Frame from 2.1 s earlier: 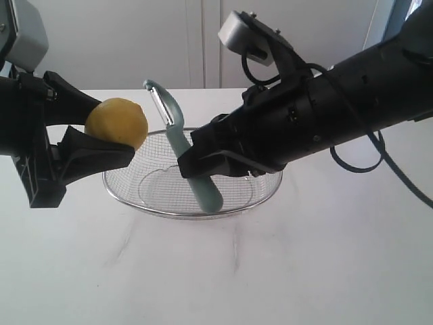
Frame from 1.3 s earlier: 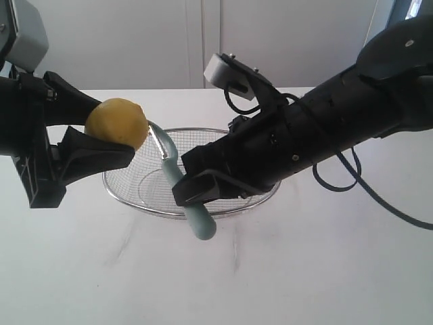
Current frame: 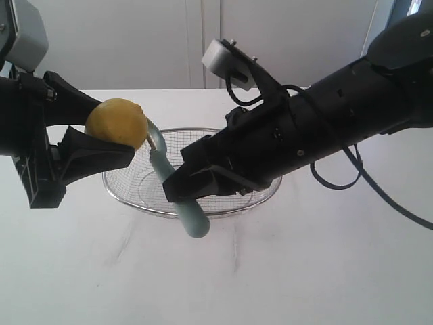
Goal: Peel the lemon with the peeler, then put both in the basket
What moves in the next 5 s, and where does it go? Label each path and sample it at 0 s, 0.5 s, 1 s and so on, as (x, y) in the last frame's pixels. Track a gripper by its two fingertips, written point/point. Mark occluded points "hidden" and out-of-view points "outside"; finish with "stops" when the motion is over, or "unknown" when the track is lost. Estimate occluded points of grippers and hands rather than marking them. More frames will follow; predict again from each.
teal peeler: (172, 176) (177, 163) (184, 157) (194, 157) (208, 174) (218, 156) (228, 139) (231, 136) (229, 162) (229, 169) (228, 176)
robot's right gripper: (166, 195)/(181, 193) (171, 176)/(187, 175) (181, 166)/(198, 164) (193, 181)/(209, 178) (210, 196)/(226, 192) (216, 172)/(232, 168) (225, 154)/(240, 150) (227, 148)/(241, 147) (224, 171)/(237, 170) (224, 176)/(237, 175) (222, 183)/(235, 182)

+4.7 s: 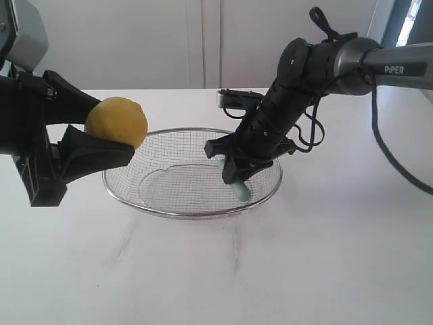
yellow lemon: (116, 125) (116, 125) (116, 125) (116, 125) (116, 125) (116, 125) (116, 125) (113, 118) (112, 110) (120, 109) (128, 116)
teal peeler: (229, 172) (228, 178) (207, 183) (197, 184) stops
robot's left gripper: (111, 115)/(133, 153) (111, 115)/(133, 153) (111, 115)/(133, 153) (110, 114)/(133, 153) (110, 114)/(133, 153) (110, 114)/(133, 153) (111, 115)/(133, 153) (111, 115)/(133, 153) (102, 105)/(131, 134) (105, 102)/(135, 123) (118, 117)/(145, 135)
robot's right gripper: (224, 181)/(237, 180) (223, 188)/(236, 187) (220, 188)/(238, 188) (217, 188)/(240, 188) (223, 172)/(232, 172) (232, 162)/(233, 162) (273, 136)/(273, 136) (331, 144)/(331, 144) (332, 146)/(332, 146) (332, 143)/(332, 143) (331, 141)/(332, 141)

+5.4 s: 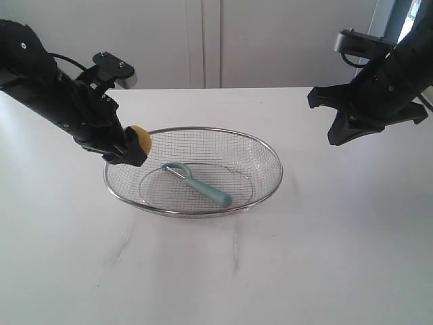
yellow lemon: (134, 142) (152, 157) (156, 167) (156, 173) (157, 173) (159, 173) (164, 173) stops
robot's left gripper: (121, 147)/(148, 162) (139, 158)/(166, 172) (145, 167)/(171, 180) (145, 175)/(171, 188) (145, 173)/(172, 186) (145, 173)/(172, 186) (144, 171)/(173, 186) (144, 162)/(173, 177) (149, 145)/(162, 152) (140, 155)/(142, 156) (74, 141)/(76, 141)

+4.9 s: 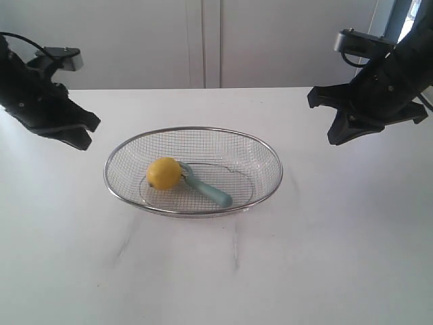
robot's left gripper: (87, 146)/(89, 146) (39, 136)/(42, 136) (19, 141)/(22, 141) stops
robot's right gripper: (331, 140)/(331, 140) (331, 140)/(331, 140) (336, 143)/(336, 143) (400, 122)/(401, 122) outside outside outside outside outside outside outside

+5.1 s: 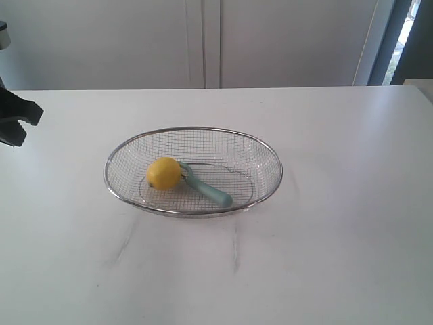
robot's left gripper: (19, 141)/(22, 141) (19, 141)/(22, 141) (19, 141)/(22, 141) (19, 141)/(22, 141) (19, 141)/(22, 141) (21, 135)/(23, 135) (7, 135)/(10, 135) outside outside outside outside

